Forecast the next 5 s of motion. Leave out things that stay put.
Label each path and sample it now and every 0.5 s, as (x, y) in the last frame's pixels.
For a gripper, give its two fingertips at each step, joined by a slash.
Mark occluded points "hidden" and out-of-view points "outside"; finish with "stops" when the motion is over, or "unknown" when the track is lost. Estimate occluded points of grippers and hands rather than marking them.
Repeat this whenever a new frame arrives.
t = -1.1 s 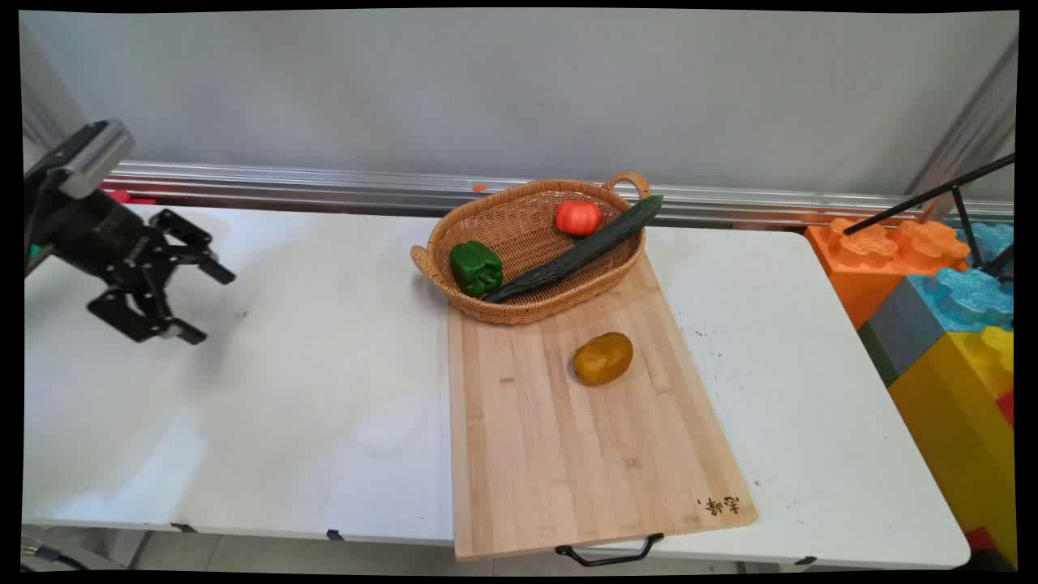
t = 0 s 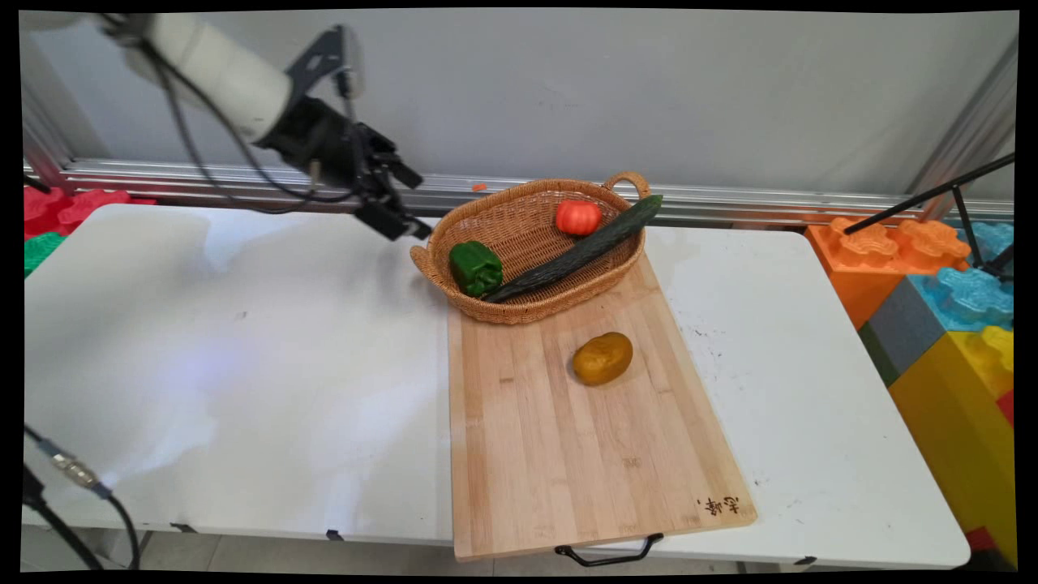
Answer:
long green cucumber: (579, 253) (579, 253) (579, 253) (579, 253) (578, 252) (579, 241) (594, 211) (603, 233) (587, 329) (585, 398) (590, 425)
black robot gripper: (428, 234)/(420, 182) (484, 246)/(471, 207) (541, 258)/(522, 232) (566, 271)/(547, 252) (568, 273)/(557, 255) (573, 262)/(560, 242) (586, 235)/(573, 214) (590, 260)/(578, 236) (569, 355)/(563, 327) (560, 423)/(556, 392) (561, 448)/(558, 417)

